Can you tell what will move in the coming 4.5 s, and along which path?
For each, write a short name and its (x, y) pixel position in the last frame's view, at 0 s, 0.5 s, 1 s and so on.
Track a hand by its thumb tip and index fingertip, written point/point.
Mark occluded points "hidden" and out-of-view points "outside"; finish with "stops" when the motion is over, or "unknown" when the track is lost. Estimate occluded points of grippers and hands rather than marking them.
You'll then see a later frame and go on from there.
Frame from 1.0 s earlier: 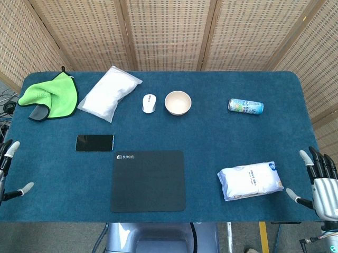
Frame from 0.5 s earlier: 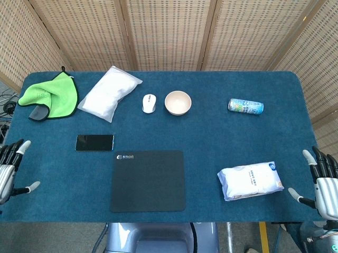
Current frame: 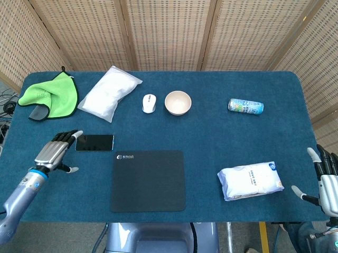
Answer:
black smartphone: (95, 143) (95, 143) (95, 143) (95, 143) (96, 143) (112, 143) (126, 143) (134, 143) (120, 145) (110, 150)
left robot hand: (78, 169)/(82, 132) (95, 158)/(99, 128) (103, 155)/(107, 133) (105, 154)/(109, 133) (108, 153)/(110, 134) (122, 154)/(125, 133) (135, 153)/(137, 132) (134, 150)/(135, 128) (119, 153)/(118, 127) (107, 158)/(103, 125)
right robot hand: (293, 187)/(308, 149) (296, 185)/(312, 147) (298, 183)/(316, 145) (297, 183)/(315, 146) (298, 183)/(316, 145) (298, 183)/(316, 145) (298, 183)/(317, 145) (297, 184)/(315, 146) (295, 184)/(312, 147) (294, 184)/(311, 147)

